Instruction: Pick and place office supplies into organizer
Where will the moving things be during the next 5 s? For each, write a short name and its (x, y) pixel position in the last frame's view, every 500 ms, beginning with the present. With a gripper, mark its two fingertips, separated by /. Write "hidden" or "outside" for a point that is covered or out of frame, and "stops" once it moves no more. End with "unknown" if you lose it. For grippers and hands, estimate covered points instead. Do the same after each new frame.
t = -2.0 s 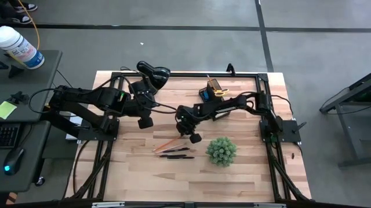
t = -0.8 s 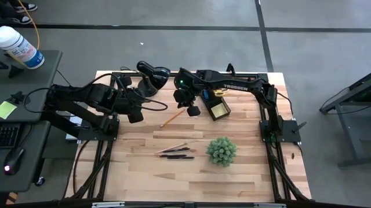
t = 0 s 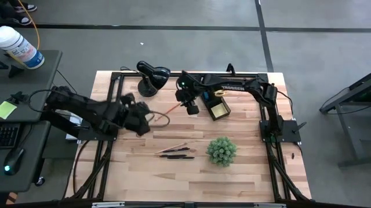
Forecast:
robot's left gripper: (144, 108)/(146, 111) (140, 114)/(142, 116) (144, 117)/(146, 119) (151, 123)/(152, 125) (152, 123)/(154, 126) (155, 120)/(157, 123) (155, 121)/(157, 124) (156, 120)/(157, 123) (158, 122)/(159, 124) stops
robot's right gripper: (180, 106)/(179, 102) (181, 103)/(179, 99) (177, 100)/(175, 95) (176, 99)/(175, 95) (175, 99)/(174, 95) (175, 101)/(174, 96) (173, 100)/(172, 95) (173, 99)/(172, 95) (173, 99)/(172, 95) (173, 99)/(172, 95) (175, 96)/(174, 92)

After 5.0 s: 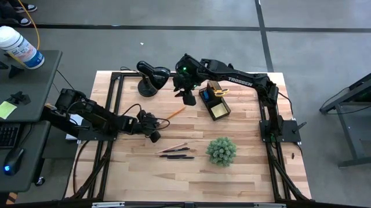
orange pencil: (173, 116) (173, 114) (176, 108) (178, 101) (176, 91) (169, 84) (163, 77) (157, 74) (155, 73) (155, 73) (157, 70)
robot's left gripper: (159, 125)/(159, 125) (160, 123)/(160, 123) (162, 118)/(162, 118) (166, 114)/(166, 114) (165, 106)/(165, 106) (161, 100)/(161, 100) (157, 95)/(157, 95) (152, 92)/(152, 92) stops
robot's right gripper: (175, 96)/(174, 92) (183, 81)/(183, 76) (193, 71)/(194, 67) (196, 72)/(196, 69) (197, 74)/(196, 71) (186, 73)/(184, 70) (172, 67)/(170, 59) (159, 67)/(155, 60) (154, 63)/(152, 58) (153, 63)/(153, 62) (155, 60)/(155, 60)

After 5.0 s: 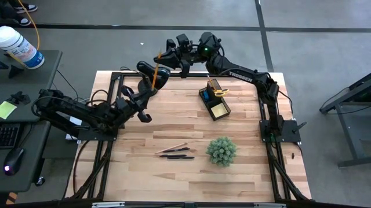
orange pencil: (157, 70) (174, 55) (199, 63) (210, 66) (213, 74) (213, 81) stops
robot's left gripper: (150, 90)/(151, 92) (155, 94)/(156, 97) (156, 96)/(157, 98) (157, 96)/(158, 98) (157, 96)/(158, 98) (157, 96)/(158, 98) (157, 97)/(158, 98) (161, 102)/(162, 104) (166, 117)/(166, 118) (161, 139)/(161, 140) (155, 151)/(154, 153)
robot's right gripper: (155, 60)/(155, 60) (169, 47)/(169, 47) (191, 54)/(191, 54) (204, 57)/(204, 56) (209, 64)/(210, 64) (211, 70)/(211, 70) (210, 74)/(211, 73) (201, 71)/(203, 69) (194, 90)/(194, 88) (192, 103)/(192, 100) (190, 129)/(190, 125)

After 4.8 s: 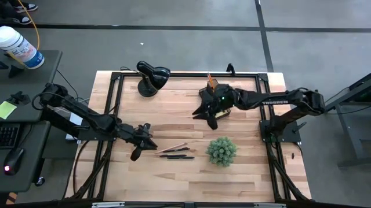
robot's right gripper: (192, 117)/(191, 114) (185, 136)/(185, 133) (187, 141)/(186, 138) (186, 143)/(185, 140) (185, 143)/(184, 140) (186, 145)/(184, 142) (187, 145)/(186, 141) (187, 144)/(187, 141) (188, 146)/(187, 144) (190, 144)/(190, 144) (196, 137)/(196, 136)

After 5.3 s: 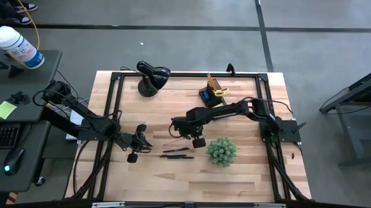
pale pink pencil: (173, 142) (173, 142) (173, 142) (173, 142) (173, 142) (173, 142) (173, 142) (174, 141) (175, 136) (176, 132) (177, 132)
robot's right gripper: (195, 133)/(195, 133) (192, 132)/(192, 132) (191, 136)/(191, 136) (191, 135)/(189, 131) (190, 134)/(189, 130) (191, 135)/(190, 132) (191, 137)/(191, 137) (193, 134)/(193, 134) (192, 125)/(192, 125) (194, 124)/(193, 122) (193, 128)/(192, 125)

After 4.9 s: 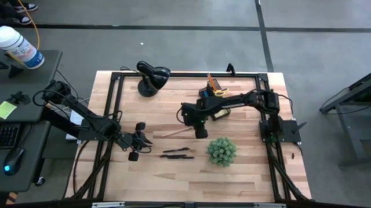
pale pink pencil: (177, 132) (177, 132) (176, 132) (176, 132) (176, 132) (176, 132) (175, 133) (172, 131) (170, 130) stops
robot's right gripper: (196, 128)/(195, 125) (196, 130)/(195, 128) (193, 128)/(192, 125) (192, 128)/(190, 125) (193, 128)/(192, 125) (193, 130)/(192, 127) (192, 131)/(191, 128) (193, 131)/(192, 130) (187, 126)/(187, 126) (186, 120)/(186, 119) (187, 118)/(185, 115)

